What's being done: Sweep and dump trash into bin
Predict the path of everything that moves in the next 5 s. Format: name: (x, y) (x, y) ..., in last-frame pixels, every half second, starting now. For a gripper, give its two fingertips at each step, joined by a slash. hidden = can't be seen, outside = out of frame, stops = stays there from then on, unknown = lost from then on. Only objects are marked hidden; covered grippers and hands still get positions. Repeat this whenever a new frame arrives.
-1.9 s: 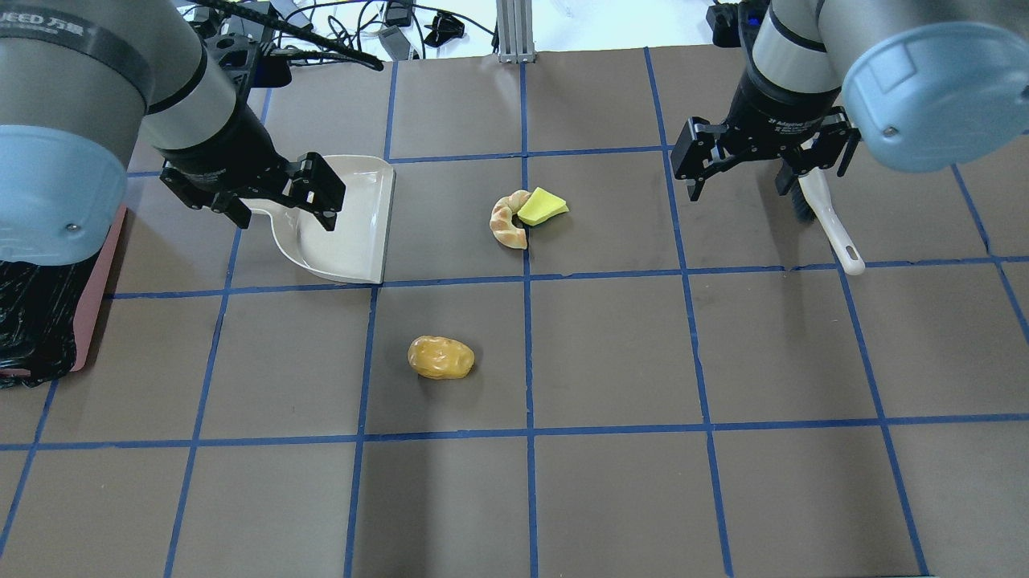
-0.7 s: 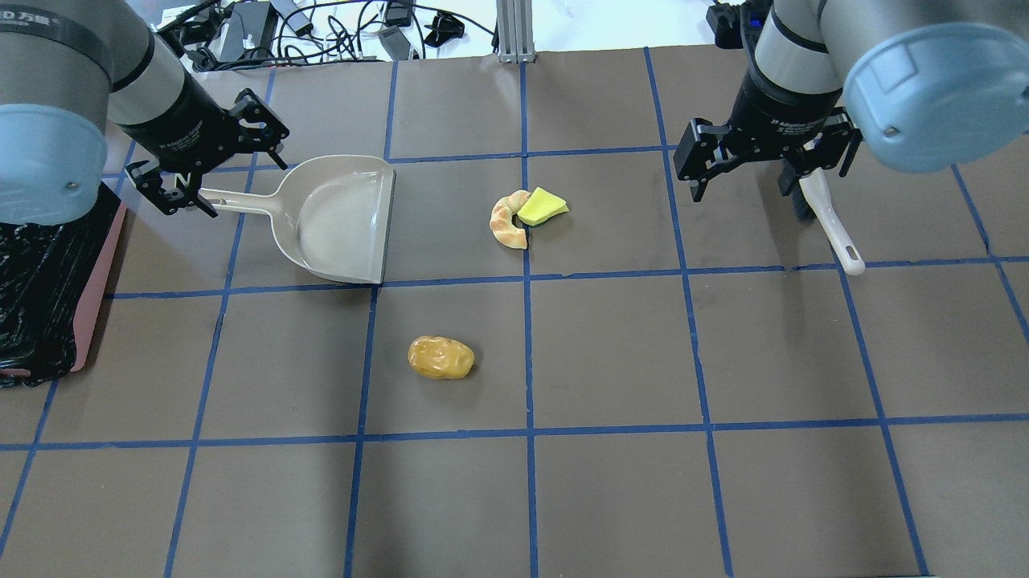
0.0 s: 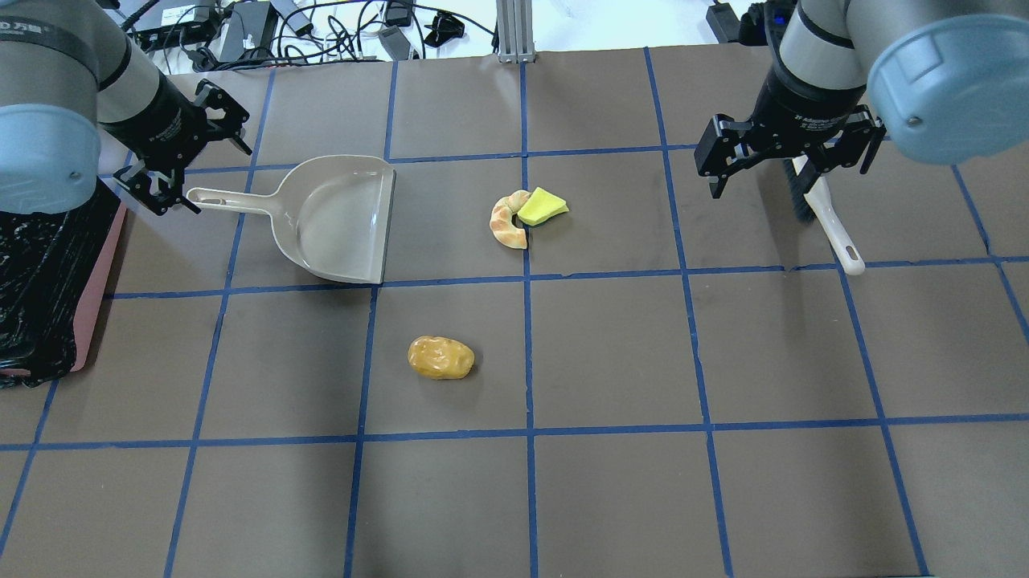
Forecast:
beige dustpan: (322, 217) (322, 217) (322, 217) (322, 217) (322, 217) (322, 217) (320, 214) (341, 181) (362, 171) (382, 186) (401, 201)
robot's left gripper: (198, 209)/(244, 156) (193, 206)/(208, 150) (202, 194)/(205, 144) (215, 209)/(226, 166) (205, 229)/(223, 189) (209, 228)/(224, 193) (216, 217)/(222, 201) (228, 196)/(231, 180) (272, 173)/(273, 157) (301, 189)/(301, 174) (309, 208)/(310, 193)
robot's right gripper: (716, 193)/(796, 189) (754, 180)/(830, 173) (800, 170)/(871, 162) (810, 171)/(879, 161) (820, 189)/(886, 179) (817, 218)/(880, 212) (811, 242)/(874, 240) (810, 245)/(873, 247) (806, 251)/(864, 252) (813, 251)/(853, 251) (823, 246)/(844, 246)

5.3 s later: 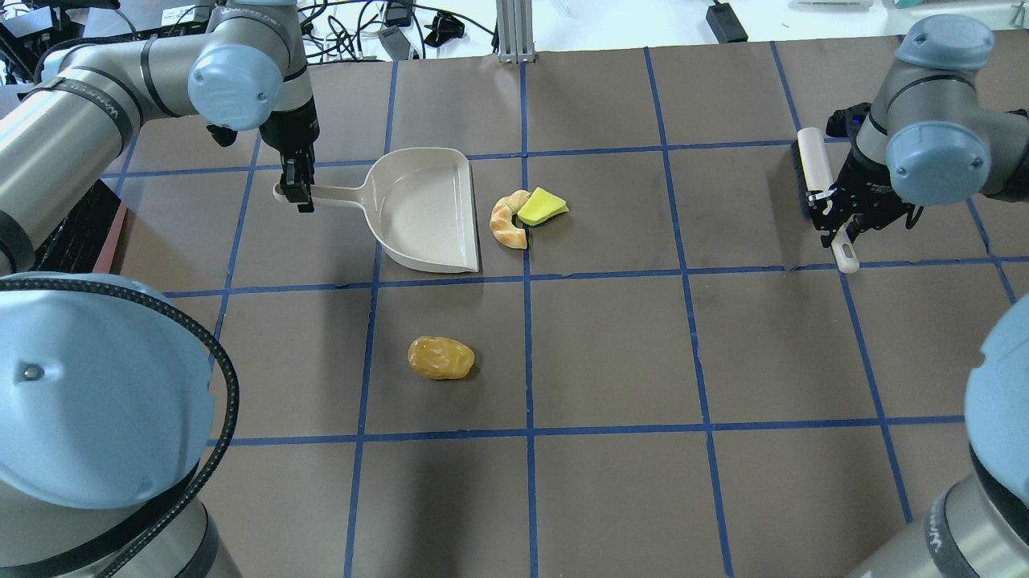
beige dustpan: (412, 209) (416, 207) (418, 204) (417, 199) (420, 206) (427, 213) (441, 215) (454, 215) (469, 216) (478, 216) (477, 213)
white hand brush with black bristles: (825, 194) (831, 188) (803, 173) (709, 166) (643, 191) (589, 216) (560, 235) (533, 245) (516, 245) (513, 237) (528, 230)
croissant: (508, 220) (508, 220) (508, 220) (508, 220) (508, 220) (509, 219) (501, 216) (484, 211) (475, 210) (470, 206) (469, 201)
yellow-green sponge piece: (542, 207) (542, 207) (542, 207) (542, 207) (542, 207) (541, 207) (527, 207) (508, 209) hidden hidden (490, 200)
robot's left gripper: (307, 213)/(309, 198) (312, 211)/(314, 197) (314, 208)/(315, 193) (313, 204)/(315, 189) (314, 206)/(316, 191) (324, 220)/(326, 206) (339, 219)/(341, 205) (355, 215)/(358, 199) (373, 218)/(375, 202) (384, 221)/(388, 206) (381, 213)/(385, 197)
robot's right gripper: (826, 244)/(843, 244) (832, 239)/(850, 239) (804, 221)/(821, 221) (707, 214)/(724, 214) (631, 241)/(648, 242) (586, 269)/(602, 270) (560, 289)/(577, 289) (520, 303)/(536, 305) (486, 305)/(503, 307) (501, 291)/(517, 292) (520, 279)/(538, 281)

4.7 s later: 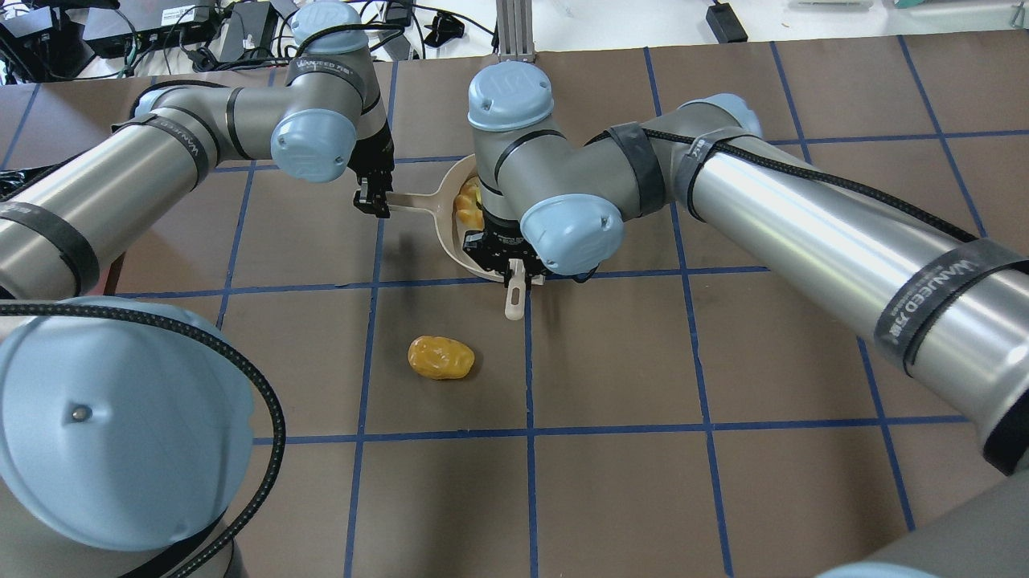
beige dustpan: (479, 215) (475, 211) (456, 200) (419, 187) (348, 204) (324, 274) (318, 306) (317, 321) (330, 328) (346, 341) (365, 344)
white hand brush with black bristles: (521, 230) (534, 230) (553, 258) (558, 280) (536, 313) (522, 359) (510, 386) (498, 404) (491, 411) (485, 411) (468, 410)
croissant: (471, 204) (468, 198) (452, 186) (414, 172) (347, 190) (323, 257) (313, 290) (306, 308) (318, 315) (337, 326) (354, 328)
yellow-green sponge piece: (490, 202) (490, 198) (475, 188) (436, 176) (368, 194) (345, 263) (336, 295) (330, 309) (342, 315) (359, 328) hidden
robot's left gripper: (384, 218)/(387, 202) (378, 213)/(382, 197) (361, 204)/(365, 188) (311, 191)/(317, 174) (230, 200)/(238, 182) (204, 276)/(214, 259) (188, 312)/(196, 295) (196, 336)/(201, 318) (211, 354)/(213, 336) (230, 366)/(234, 348) (244, 367)/(248, 348)
robot's right gripper: (509, 284)/(526, 286) (526, 284)/(544, 285) (544, 315)/(565, 316) (547, 339)/(568, 341) (514, 369)/(534, 373) (506, 414)/(526, 418) (491, 445)/(510, 448) (479, 463)/(497, 465) (473, 471)/(492, 473) (465, 471)/(484, 475) (447, 469)/(465, 473)

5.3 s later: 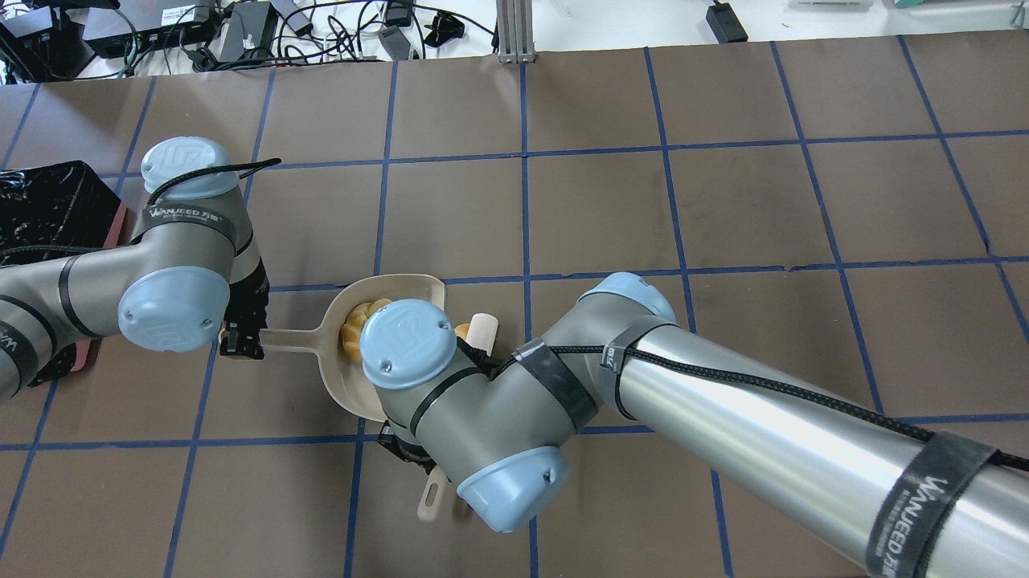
beige dustpan: (375, 345) (388, 337) (399, 337) (378, 307) (357, 278) (311, 258) (236, 260) (164, 263) (109, 241) (58, 213) (18, 194)
white hand brush with black bristles: (458, 409) (432, 400) (431, 388) (489, 353) (547, 317) (635, 265) (757, 214) (795, 174) (805, 174) (811, 184) (815, 194)
croissant: (363, 329) (386, 321) (401, 318) (379, 288) (357, 259) (313, 239) (240, 238) (173, 242) (117, 220) (65, 192) (21, 171)
yellow-green sponge piece: hidden (408, 328) (420, 326) (397, 299) (375, 272) (329, 253) (255, 254) (185, 258) (127, 237) (72, 210) (26, 192)
golden potato: (447, 345) hidden hidden hidden (334, 305) (296, 298) (216, 298) (143, 303) (89, 282) (39, 254) (3, 234)
robot's left gripper: (257, 360)/(261, 341) (274, 351)/(278, 332) (289, 349)/(295, 330) (284, 350)/(292, 332) (257, 292)/(264, 273) (207, 255)/(214, 236) (129, 253)/(140, 234) (55, 257)/(68, 237) outside outside outside
robot's right gripper: (436, 469)/(454, 474) (403, 458)/(420, 464) (399, 449)/(416, 455) (431, 431)/(449, 437) (516, 388)/(536, 392) (620, 322)/(640, 324) (757, 275)/(777, 274) (806, 233)/(826, 231) (817, 216)/(835, 215) (819, 229)/(836, 228) (820, 247)/(837, 247)

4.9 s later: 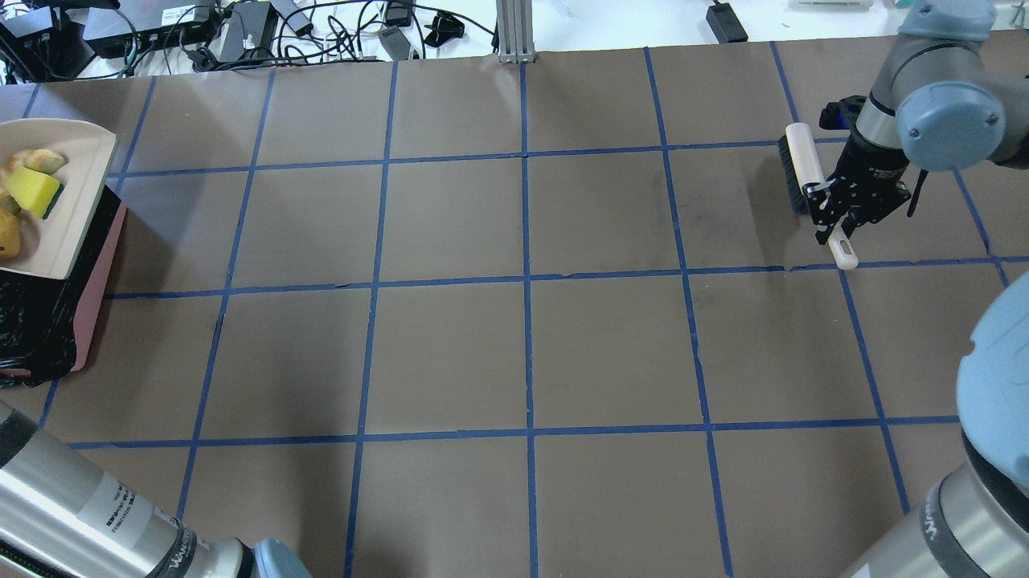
beige dustpan: (23, 193) (8, 197) (3, 198) (3, 177) (3, 157) (3, 140) (2, 141) (4, 120) (12, 120) (104, 111) (178, 141)
white hand brush with black bristles: (815, 191) (815, 200) (822, 201) (821, 205) (820, 211) stops
croissant: (27, 172) (7, 167) hidden hidden hidden (45, 244) hidden hidden hidden hidden hidden
yellow-green sponge piece: (34, 191) (6, 195) hidden hidden hidden hidden (43, 247) (43, 247) (43, 247) (43, 247) hidden
golden potato: (3, 234) hidden hidden hidden (3, 307) hidden hidden hidden hidden hidden hidden
robot's left gripper: outside outside outside outside outside outside outside outside outside outside (89, 149)/(95, 133)
robot's right gripper: (821, 242)/(838, 241) (821, 251)/(838, 251) (829, 252)/(846, 251) (826, 261)/(843, 261) (829, 266)/(846, 265) (823, 265)/(855, 263) (819, 243)/(873, 240) (809, 196)/(877, 191) (794, 174)/(868, 167) (769, 161)/(848, 157) (730, 165)/(812, 159)

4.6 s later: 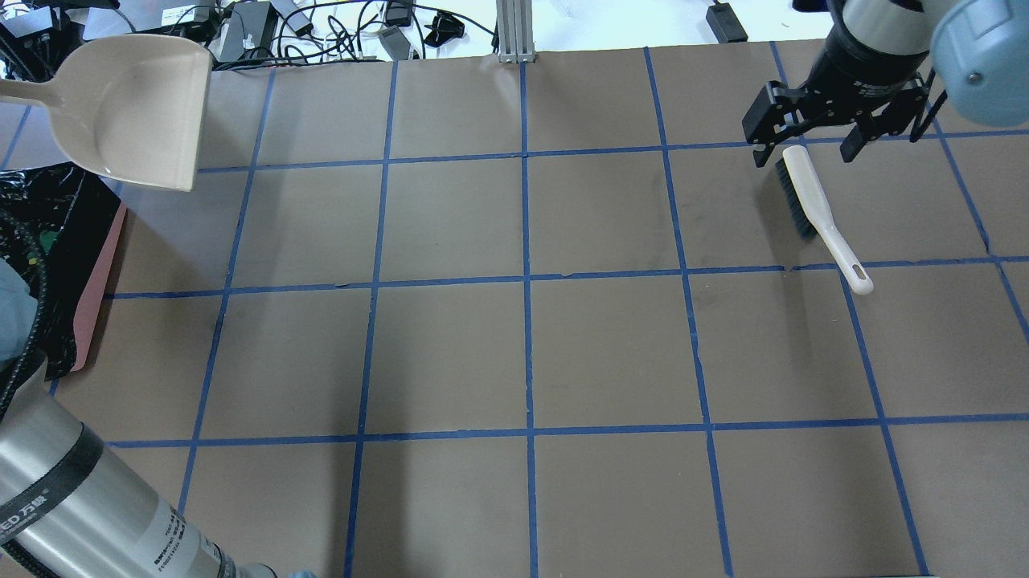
beige dustpan: (119, 109) (189, 147) (256, 183) (284, 185) (303, 194) (315, 207) (327, 216) stops
robot's left gripper: outside (100, 155)/(107, 140) (152, 188)/(160, 175) (184, 186)/(191, 172) (198, 197)/(203, 183) (212, 212)/(217, 197) (225, 216)/(230, 201) (227, 218)/(232, 203) (225, 217)/(230, 200) (209, 212)/(220, 181) (168, 180)/(181, 133)
robot's right gripper: (759, 162)/(839, 158) (729, 165)/(811, 160) (728, 171)/(811, 167) (723, 172)/(806, 170) (723, 175)/(805, 172) (723, 176)/(805, 173) (723, 176)/(805, 173) (723, 176)/(805, 173) (723, 173)/(805, 172) (718, 168)/(802, 170) (710, 174)/(795, 175)

